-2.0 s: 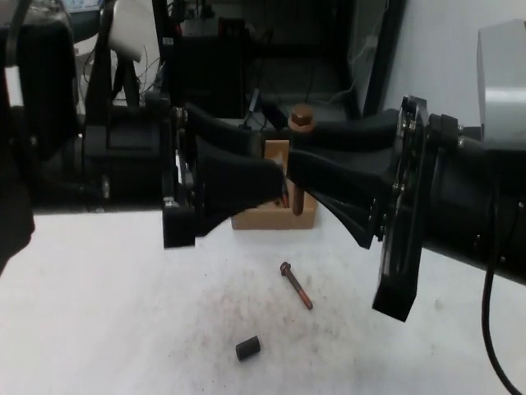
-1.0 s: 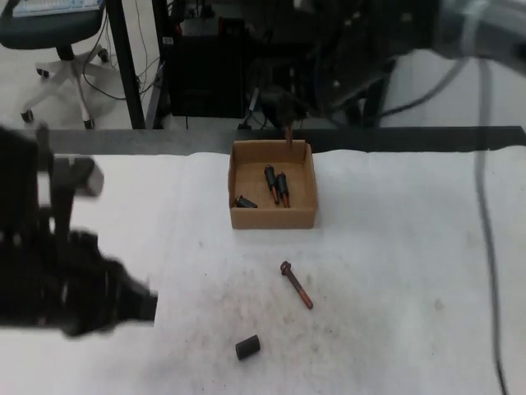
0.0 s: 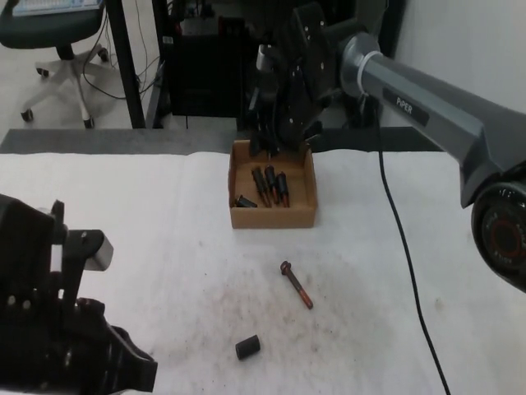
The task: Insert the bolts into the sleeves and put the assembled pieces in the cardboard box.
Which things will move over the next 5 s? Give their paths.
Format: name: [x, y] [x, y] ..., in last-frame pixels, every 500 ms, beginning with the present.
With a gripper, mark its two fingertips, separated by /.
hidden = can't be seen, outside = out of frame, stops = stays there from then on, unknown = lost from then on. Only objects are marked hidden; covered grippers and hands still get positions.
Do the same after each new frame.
rusty hex bolt: [297, 285] [297, 285] [297, 285] [297, 285] [297, 285] [297, 285] [297, 285] [297, 285] [297, 285] [302, 280] [312, 181]
left gripper: [153, 375]/[142, 363] [155, 348]/[148, 328] [158, 321]/[154, 294] [160, 306]/[157, 274] [160, 307]/[157, 275] [160, 307]/[157, 275] [160, 307]/[157, 275] [160, 307]/[157, 275] [160, 307]/[157, 275] [160, 307]/[157, 275] [185, 278]/[187, 266]
right gripper: [254, 151]/[275, 151] [266, 190]/[283, 184] [279, 229]/[292, 217] [290, 245]/[303, 234] [302, 230]/[318, 228] [279, 278]/[298, 272] [292, 282]/[311, 276] [291, 289]/[311, 283] [288, 288]/[307, 283] [296, 282]/[307, 277] [304, 181]/[316, 175]

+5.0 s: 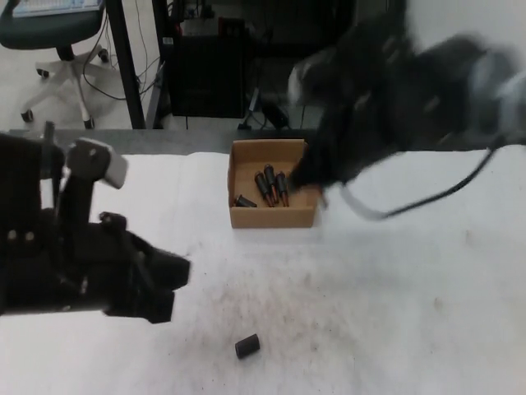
rusty hex bolt: [312, 181] [373, 139] [397, 125] [394, 130] [395, 135] [395, 134] [395, 134] [395, 134] [395, 134] [405, 89] [417, 32]
left gripper: [185, 278]/[187, 266] [224, 314]/[239, 290] [233, 337]/[261, 313] [223, 352]/[255, 339] [224, 346]/[257, 335] [230, 344]/[260, 329] [233, 342]/[263, 326] [230, 355]/[260, 338] [234, 352]/[258, 339] [256, 236]/[266, 219] [282, 92]/[276, 70]
right gripper: [304, 181]/[316, 175] [363, 133]/[374, 124] [386, 117]/[397, 105] [383, 122]/[394, 110] [383, 127]/[394, 115] [383, 126]/[394, 114] [383, 126]/[394, 114] [383, 126]/[394, 114] [383, 126]/[394, 114] outside outside

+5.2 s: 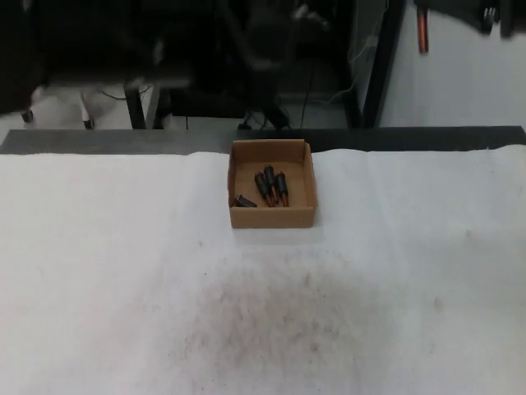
rusty hex bolt: [422, 10] [354, 20] [268, 43] [276, 12] [270, 37] [256, 57] [249, 61] [241, 66] [236, 79] [239, 123] [242, 167]
black sleeve: hidden [273, 102] [262, 180] [251, 136] [251, 139] [255, 153] [249, 136] [244, 120] [240, 110] [241, 131] [243, 152]
left gripper: [293, 35]/[280, 10] [278, 127]/[266, 103] [273, 206]/[259, 181] [265, 163]/[248, 138] [266, 166]/[249, 141] [269, 179]/[251, 156] [264, 160]/[245, 139] [260, 141]/[239, 121] [256, 129]/[235, 111] [255, 149]/[236, 133] [253, 169]/[238, 154]
right gripper: outside outside [250, 15]/[266, 0] [267, 0]/[282, 0] [254, 16]/[268, 0] [240, 35]/[254, 2] [234, 46]/[249, 15] [229, 58]/[243, 28] [227, 62]/[242, 35] [242, 39]/[255, 18] [256, 16]/[269, 0]

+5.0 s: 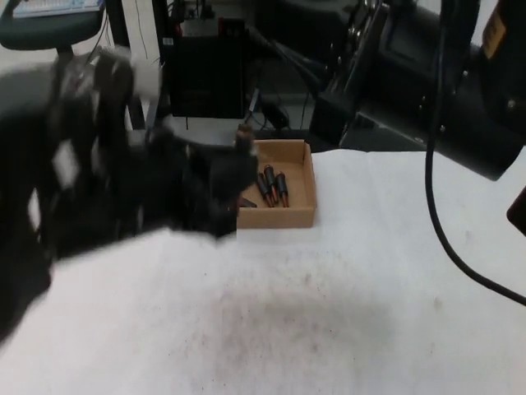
rusty hex bolt: [242, 167] [264, 127] [272, 137] [277, 159] [278, 171] [278, 176] stops
black sleeve: [243, 152] [264, 120] [273, 132] [279, 154] [280, 165] [277, 170] stops
left gripper: [253, 169]/[238, 154] [272, 126]/[258, 119] [276, 125]/[259, 121] [277, 135]/[256, 132] outside outside outside [187, 313]/[177, 296] [157, 340]/[147, 320] [120, 373]/[110, 350] [98, 393]/[88, 371]
right gripper: [256, 16]/[269, 0] [339, 106]/[350, 92] [375, 135]/[386, 123] [400, 150]/[410, 139] outside outside outside outside outside outside [478, 373]/[486, 362]

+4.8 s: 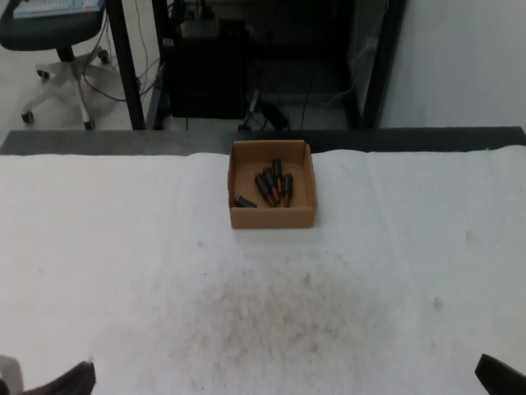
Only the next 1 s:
left gripper: [97, 393]/[88, 368] [99, 393]/[89, 377] [102, 393]/[91, 386]
right gripper: [478, 369]/[487, 358] [477, 379]/[485, 368] [476, 389]/[483, 378]

